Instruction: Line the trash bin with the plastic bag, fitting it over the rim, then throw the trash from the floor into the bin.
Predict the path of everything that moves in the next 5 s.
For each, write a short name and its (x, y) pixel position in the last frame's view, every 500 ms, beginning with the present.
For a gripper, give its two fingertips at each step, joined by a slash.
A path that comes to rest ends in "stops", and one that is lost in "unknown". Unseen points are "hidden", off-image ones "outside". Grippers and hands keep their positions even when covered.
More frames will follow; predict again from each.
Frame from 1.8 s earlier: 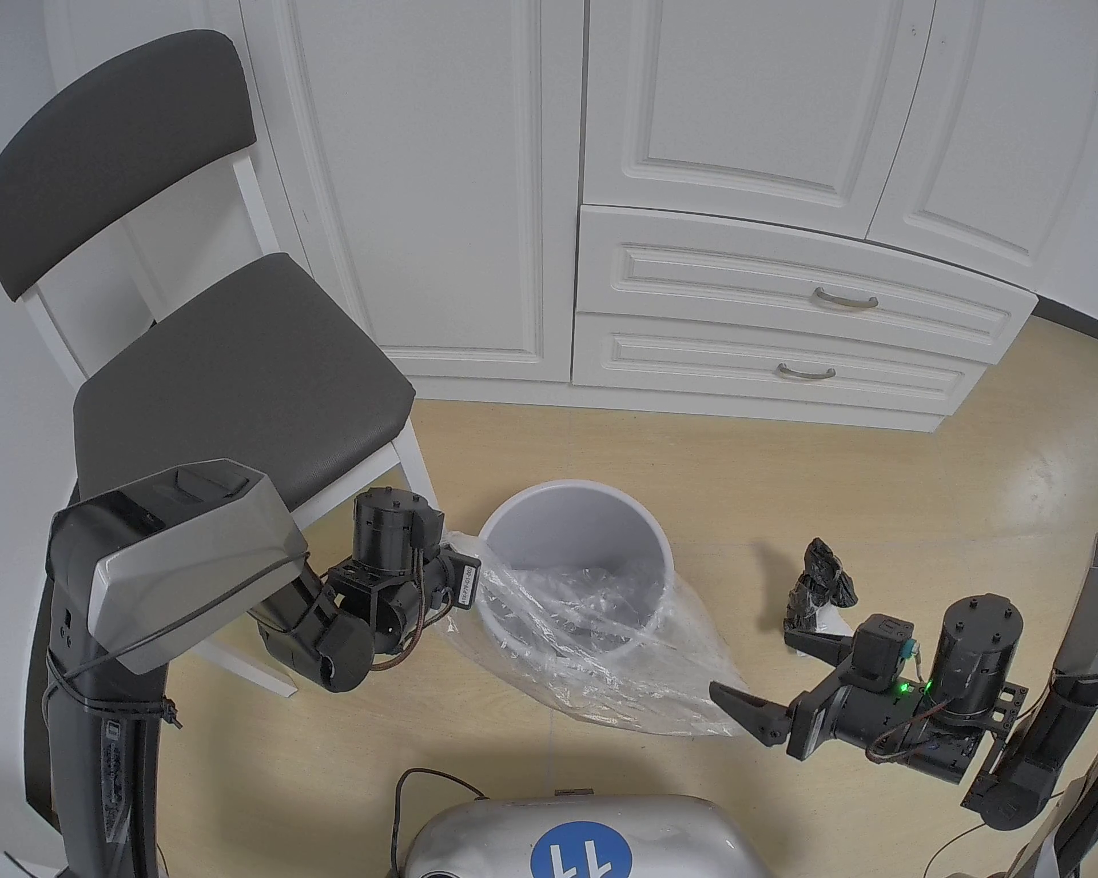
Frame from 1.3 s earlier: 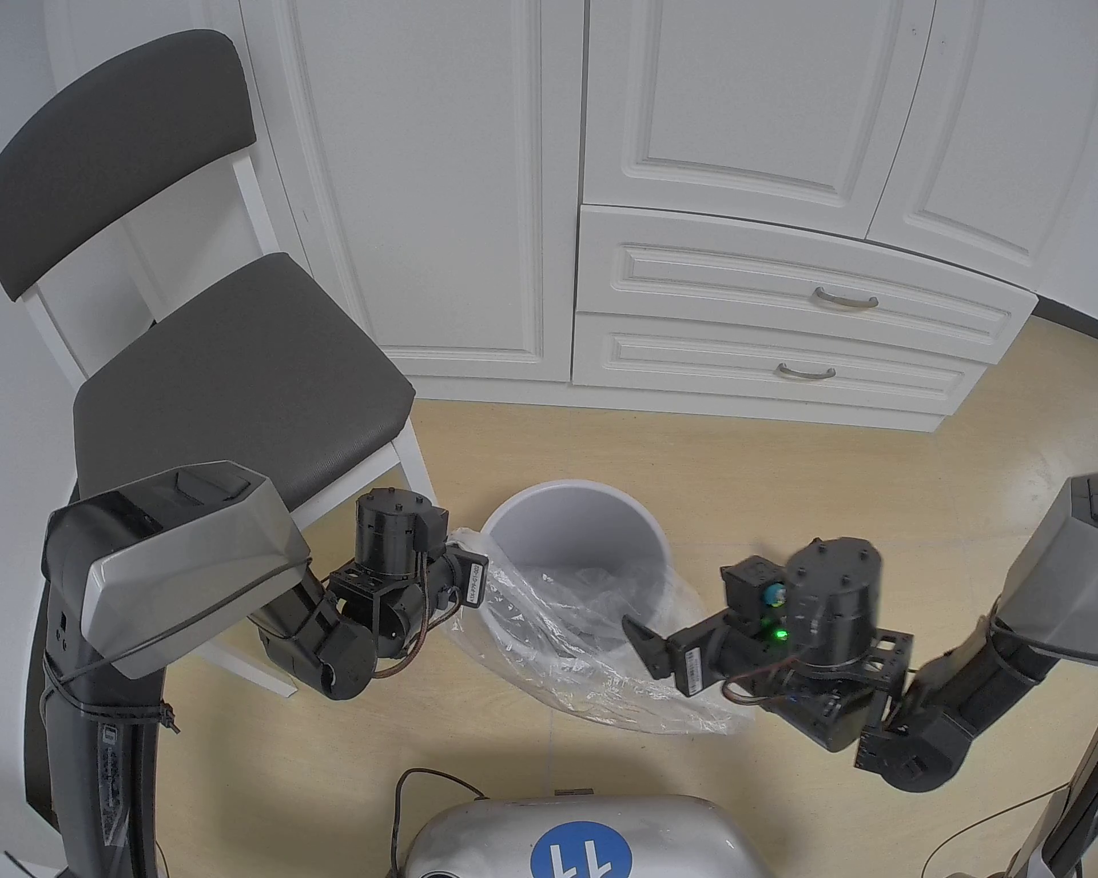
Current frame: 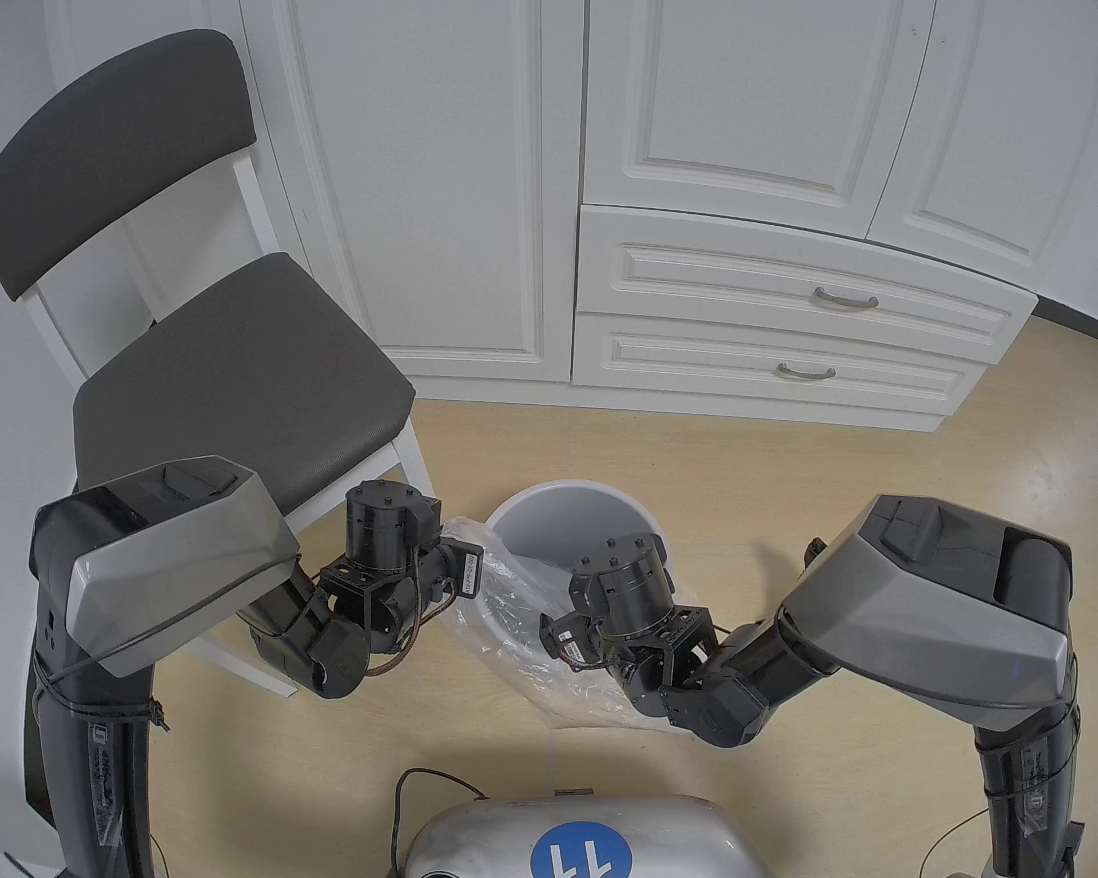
clear plastic bag: (575, 631) (578, 633) (575, 631) (573, 631) (571, 631) (578, 602) (579, 566) (578, 559) (576, 564) (577, 572) (577, 573)
robot's left gripper: (453, 529)/(457, 530) (450, 530)/(454, 531) (449, 529)/(453, 530) (445, 530)/(450, 531) (395, 543)/(472, 571) (392, 541)/(471, 571) (398, 534)/(478, 565) (401, 525)/(484, 557) (406, 524)/(489, 557) (418, 516)/(500, 547) (426, 529)/(507, 561)
robot's right gripper: (550, 613)/(632, 569) (565, 595)/(649, 554) (585, 635)/(665, 590) (579, 624)/(659, 585) (589, 590)/(646, 565) (606, 506)/(610, 504) (595, 437)/(600, 436) (600, 440)/(604, 439) (552, 454)/(634, 443) (589, 495)/(678, 469) (626, 577)/(713, 544)

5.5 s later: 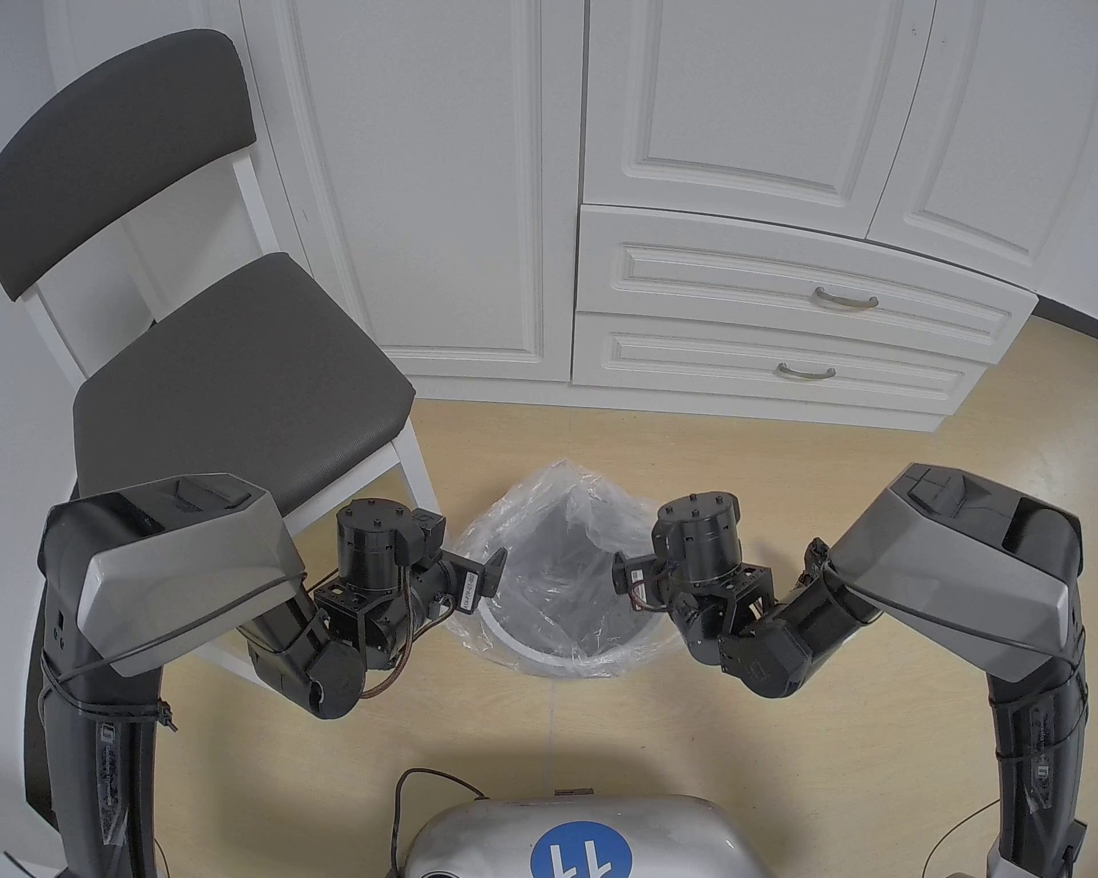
light grey round trash bin: (575, 578) (575, 578) (575, 578) (575, 578) (575, 578) (579, 578) (585, 580) (591, 581) stops
robot's left gripper: (421, 522)/(501, 551) (402, 493)/(482, 512) (399, 484)/(479, 499) (396, 500)/(474, 518) (416, 520)/(495, 541) (411, 516)/(490, 536) (390, 516)/(466, 535) (413, 533)/(490, 552) (397, 508)/(474, 522) (408, 492)/(484, 501) (415, 498)/(489, 505)
robot's right gripper: (623, 553)/(706, 533) (644, 473)/(724, 474) (642, 459)/(718, 468) (635, 466)/(711, 474) (645, 458)/(720, 467) (652, 451)/(726, 461) (649, 451)/(724, 461) (652, 451)/(726, 461) (652, 437)/(726, 449) (667, 440)/(736, 453) (676, 461)/(742, 473)

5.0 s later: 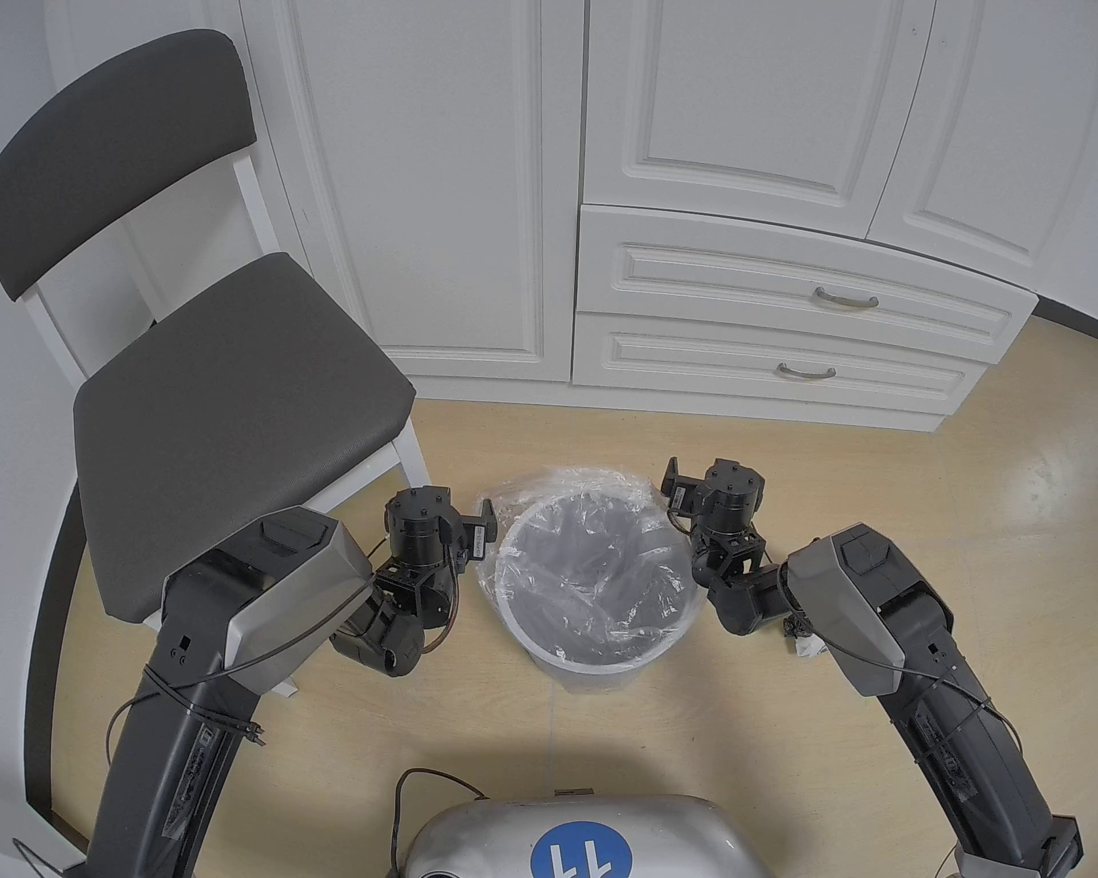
robot's left gripper: (415, 498)/(489, 505) (410, 535)/(483, 547) (407, 506)/(481, 514) (408, 492)/(483, 498) (409, 491)/(484, 496) (409, 489)/(484, 494) (409, 483)/(485, 487) (409, 498)/(482, 504) (401, 514)/(475, 522) (402, 531)/(477, 549) (406, 554)/(479, 576)
robot's right gripper: (676, 461)/(742, 473) (677, 464)/(743, 476) (669, 423)/(738, 436) (645, 482)/(718, 469) (632, 500)/(707, 478) (637, 497)/(711, 475) (654, 478)/(725, 467) (661, 480)/(730, 471) (662, 476)/(732, 469) (677, 497)/(751, 489) (706, 543)/(778, 549)

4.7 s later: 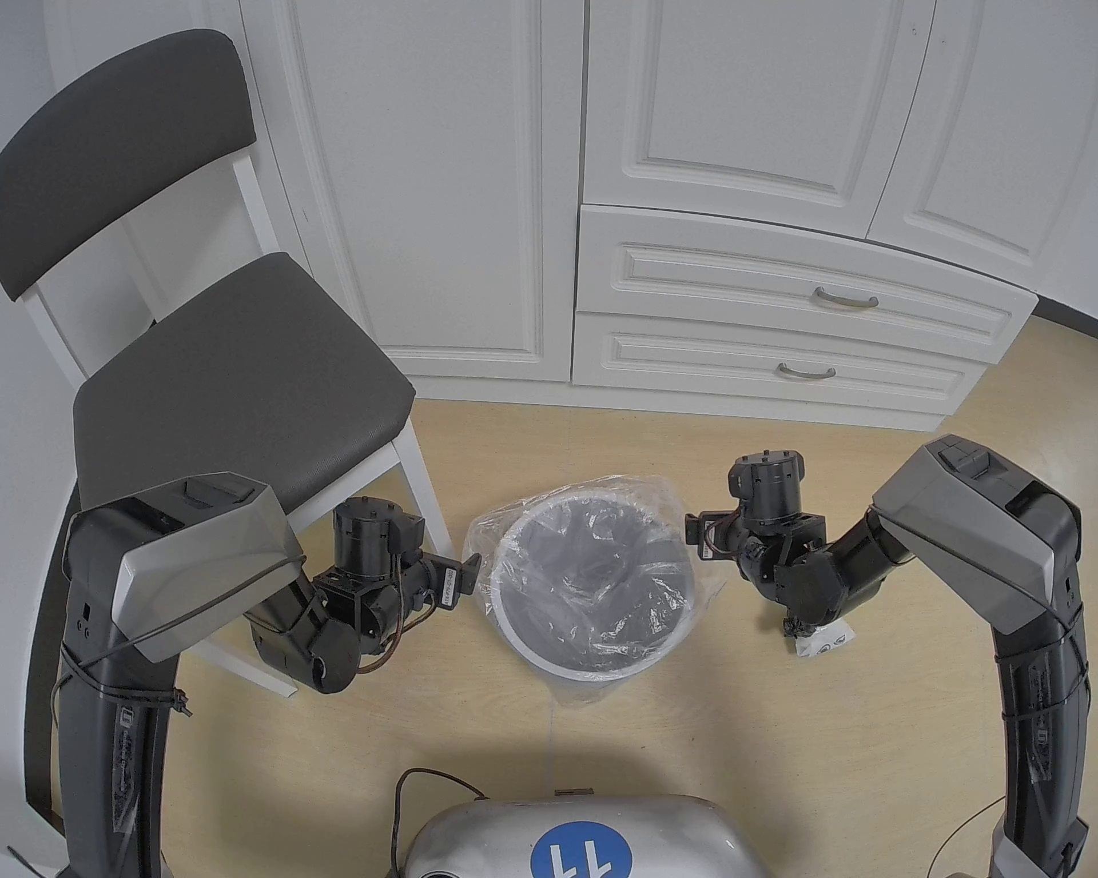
robot's left gripper: (401, 536)/(476, 557) (412, 561)/(484, 583) (418, 577)/(487, 596) (391, 562)/(461, 578) (375, 548)/(450, 573) (452, 535)/(540, 555) (477, 571)/(562, 592) (430, 602)/(512, 639) (414, 613)/(492, 657) (417, 568)/(503, 603) (435, 600)/(515, 634)
robot's right gripper: (693, 517)/(766, 515) (702, 560)/(773, 564) (684, 601)/(754, 602) (672, 624)/(743, 623) (692, 613)/(767, 604) (675, 590)/(755, 582) (676, 591)/(756, 582) (678, 597)/(758, 587) (680, 601)/(760, 590) (680, 596)/(760, 586) (678, 591)/(758, 582)

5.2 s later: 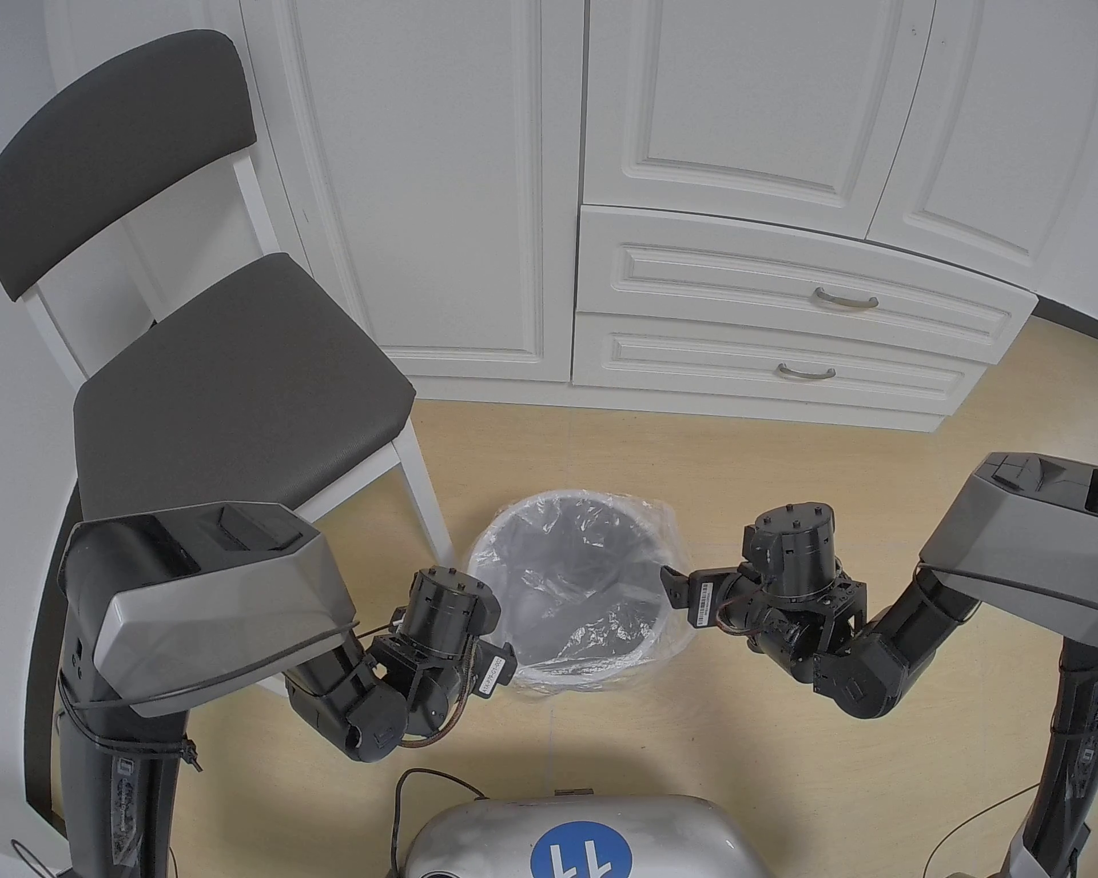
robot's left gripper: (426, 610)/(505, 646) (420, 606)/(499, 643) (416, 601)/(494, 637) (415, 599)/(494, 633) (409, 592)/(485, 620) (408, 592)/(484, 616) (417, 593)/(494, 626) (413, 594)/(489, 637) stops
robot's right gripper: (667, 570)/(749, 563) (652, 581)/(736, 571) (652, 583)/(736, 572) (652, 583)/(736, 572) (652, 584)/(736, 573) (647, 588)/(731, 577) (597, 582)/(685, 557) (590, 590)/(671, 557) (603, 647)/(678, 601) (596, 692)/(672, 635) (564, 593)/(647, 557)

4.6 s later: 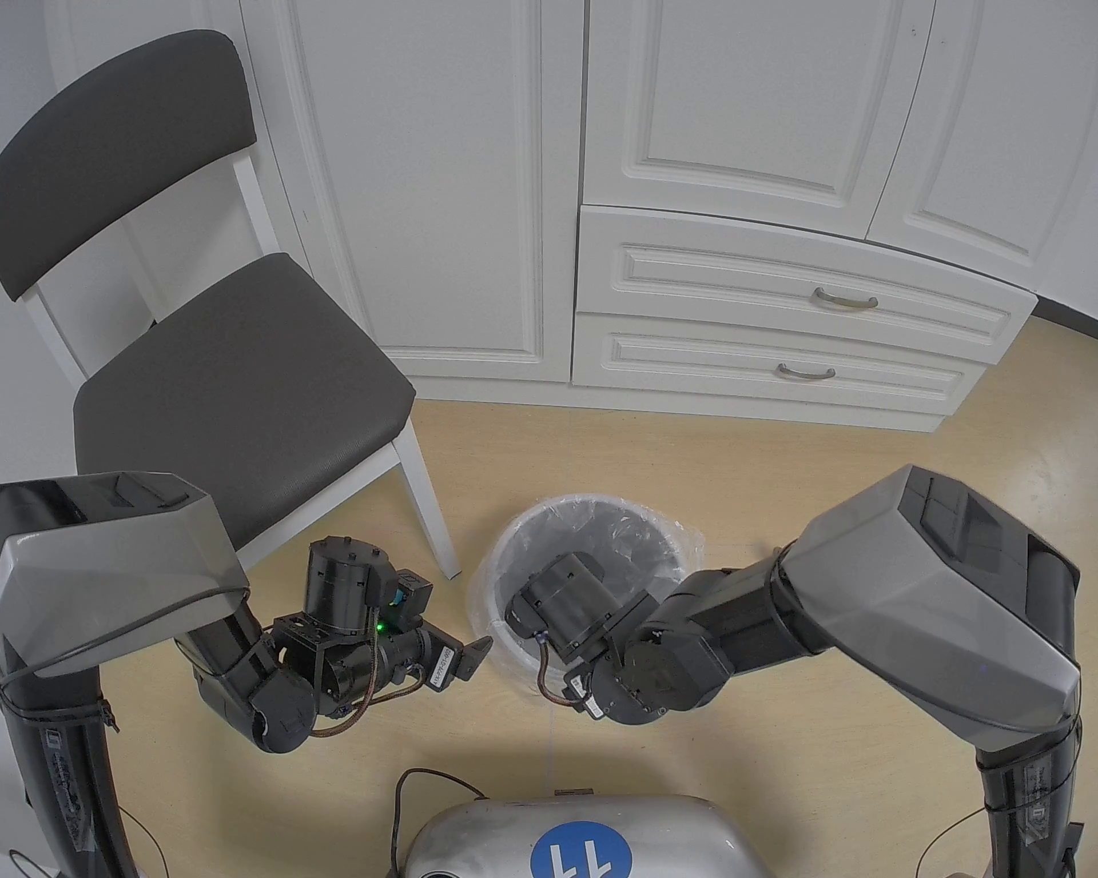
robot's left gripper: (411, 594)/(487, 639) (412, 591)/(488, 637) (412, 592)/(488, 639) (412, 592)/(488, 638) (412, 592)/(488, 639) (412, 590)/(488, 637) (410, 588)/(486, 634) (410, 588)/(485, 637) (410, 578)/(488, 631) (406, 571)/(488, 626) (394, 586)/(471, 641)
robot's right gripper: (590, 679)/(668, 624) (564, 586)/(645, 554) (566, 640)/(642, 603) (565, 682)/(644, 631) (577, 694)/(653, 645) (579, 682)/(651, 641) (573, 688)/(647, 646) (607, 702)/(694, 653) (607, 653)/(710, 623) (613, 627)/(713, 605) (621, 638)/(720, 611)

